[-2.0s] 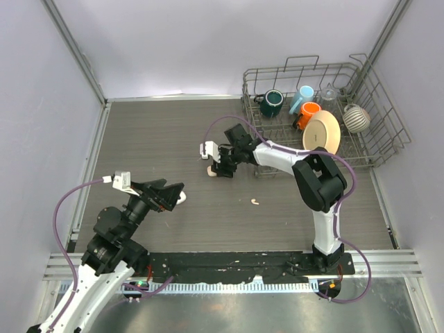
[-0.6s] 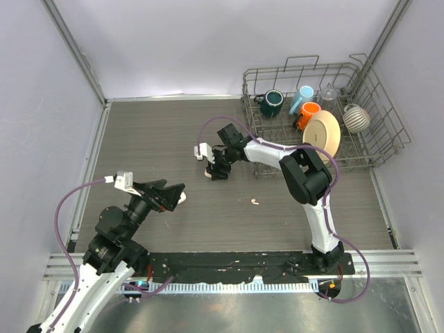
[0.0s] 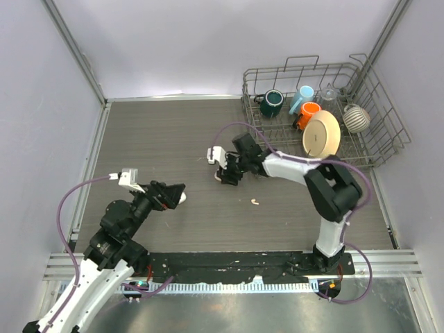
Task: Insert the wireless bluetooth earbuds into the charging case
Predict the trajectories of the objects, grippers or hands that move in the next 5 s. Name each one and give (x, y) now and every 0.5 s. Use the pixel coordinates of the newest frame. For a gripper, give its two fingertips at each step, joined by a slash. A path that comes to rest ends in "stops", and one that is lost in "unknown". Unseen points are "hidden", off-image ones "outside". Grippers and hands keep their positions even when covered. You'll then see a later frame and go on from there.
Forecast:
beige charging case: (220, 176) (217, 179) (214, 182) (212, 184) (209, 183) (193, 176) (193, 182) stops
robot's left gripper: (165, 183)/(183, 183) (186, 184)/(202, 188) (196, 181)/(207, 185) (206, 183)/(213, 186) (214, 185)/(215, 185) (190, 174)/(193, 177) (191, 181)/(194, 185) (190, 182)/(193, 186) (190, 181)/(193, 185) (190, 178)/(196, 188) (193, 180)/(196, 185)
robot's right gripper: (222, 182)/(223, 170) (214, 185)/(215, 170) (214, 194)/(215, 178) (214, 195)/(215, 179) (215, 194)/(216, 178) (211, 170)/(228, 154) (200, 169)/(211, 175) (197, 172)/(203, 185) (192, 176)/(193, 185) stops

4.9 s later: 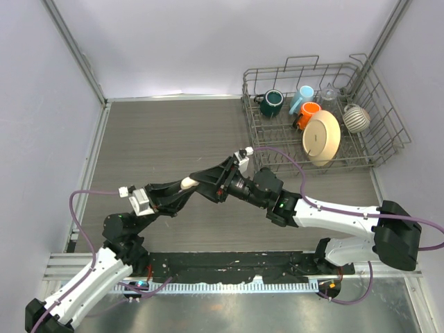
beige charging case: (189, 183) (190, 184) (190, 186) (190, 186) (190, 185) (188, 185) (188, 186) (191, 189) (193, 195) (189, 193) (182, 189)
robot's left gripper: (192, 180)/(196, 185) (193, 179)/(197, 186) (191, 177)/(199, 190) (193, 176)/(200, 189) (194, 179)/(198, 185) (191, 181)/(194, 187) (193, 181)/(196, 188) (196, 185)/(199, 192) (198, 191)/(201, 198) (194, 191)/(197, 198) (188, 186)/(192, 193)
robot's right gripper: (190, 177)/(191, 185) (191, 177)/(192, 185) (190, 180)/(193, 188) (190, 179)/(192, 187) (190, 178)/(192, 186) (204, 177)/(212, 179) (196, 190)/(208, 186) (196, 191)/(208, 187) (195, 188)/(206, 185) (196, 179)/(207, 177) (214, 183)/(225, 184)

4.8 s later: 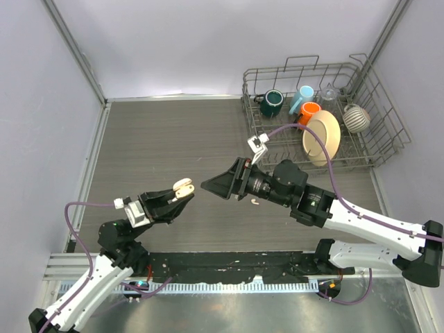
robot's right gripper: (203, 183)/(212, 182) (248, 186)/(264, 189) (304, 181)/(322, 193) (322, 180)/(340, 196) (316, 200)/(329, 215) (320, 203)/(331, 215) (323, 208)/(330, 217) (324, 210)/(330, 218) (325, 210)/(330, 216) (323, 210)/(327, 216) (320, 210)/(324, 216)

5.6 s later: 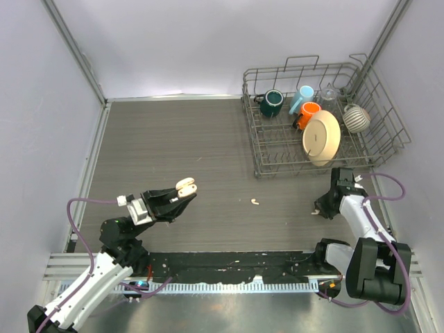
beige earbud: (316, 212) (293, 206) (283, 203) (283, 203) (282, 204) (275, 212) (271, 216) hidden hidden hidden hidden
robot's right gripper: (317, 209)/(320, 213) (291, 201)/(294, 204) (283, 199)/(289, 203) (285, 200)/(291, 203) (284, 201)/(288, 203) (276, 209)/(280, 210) (268, 204)/(272, 204) (244, 169)/(249, 167) (221, 170)/(226, 167) (202, 175)/(207, 171) (196, 184)/(200, 179)

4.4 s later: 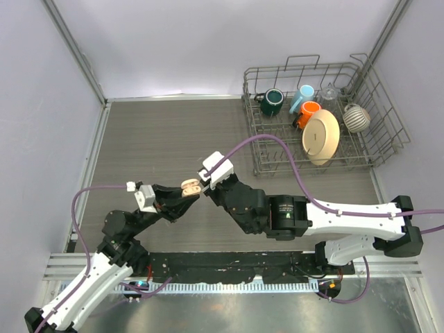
beige charging case: (191, 188) (190, 189) (189, 191) (189, 191) (190, 192) (191, 193) (191, 193) (190, 192) (186, 193) (184, 195) (182, 197)
robot's left gripper: (195, 188)/(198, 194) (196, 189)/(199, 195) (195, 192)/(198, 198) (196, 192)/(198, 199) (196, 192)/(198, 198) (196, 192)/(198, 199) (196, 193)/(198, 199) (194, 190)/(196, 196) (191, 191)/(194, 198) (188, 193)/(191, 200) (189, 195)/(192, 202)
robot's right gripper: (204, 174)/(209, 170) (197, 183)/(201, 179) (196, 184)/(200, 180) (196, 185)/(200, 181) (194, 188)/(198, 184) (194, 190)/(198, 186) (194, 195)/(198, 190) (184, 207)/(197, 189) (202, 166)/(226, 150) (188, 194)/(205, 179) (188, 190)/(205, 178)

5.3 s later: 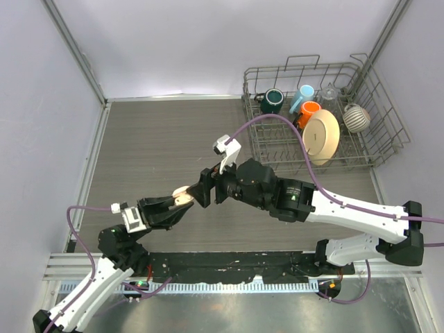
robot's right gripper: (189, 188)/(204, 177) (222, 175)/(240, 167) (245, 197)/(264, 192) (251, 198)/(269, 194) (249, 197)/(266, 194) (248, 202)/(264, 199) (243, 198)/(259, 194) (243, 200)/(258, 196) (243, 203)/(257, 201) (235, 212)/(247, 210) (243, 202)/(257, 202)

